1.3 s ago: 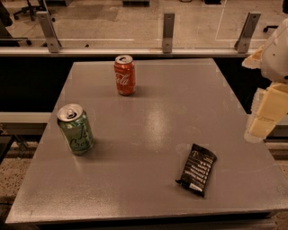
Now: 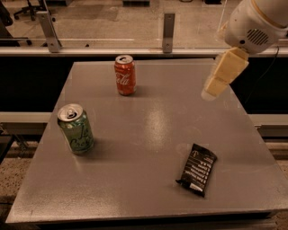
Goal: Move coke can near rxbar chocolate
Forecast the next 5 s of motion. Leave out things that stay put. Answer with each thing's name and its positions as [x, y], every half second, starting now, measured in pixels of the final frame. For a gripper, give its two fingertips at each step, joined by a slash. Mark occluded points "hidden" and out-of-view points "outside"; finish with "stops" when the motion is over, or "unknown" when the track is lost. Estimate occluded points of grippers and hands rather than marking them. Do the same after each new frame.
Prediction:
red Coca-Cola can: [125, 75] [125, 75] [125, 75] [125, 75] [125, 75] [125, 75] [125, 75] [126, 75] [130, 73] [141, 77] [152, 86]
robot gripper with yellow fingers: [207, 97]/[219, 34] [178, 86]/[194, 34] [151, 80]/[169, 37] [134, 78]/[152, 42] [123, 78]/[141, 45] [116, 79]/[133, 49] [116, 77]/[127, 58] [118, 75]/[124, 65] [124, 74]/[129, 63] [134, 80]/[139, 66] [146, 90]/[150, 74]

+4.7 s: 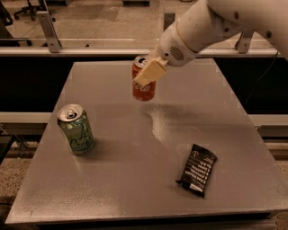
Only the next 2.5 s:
red Coca-Cola can: [144, 78] [156, 90] [165, 104] [172, 118] [174, 127] [175, 132]
robot gripper with yellow fingers: [138, 82]/[142, 67] [151, 94]/[154, 77] [162, 109]/[164, 89] [170, 124]/[171, 102] [172, 133]/[172, 111] [173, 137]/[173, 116]

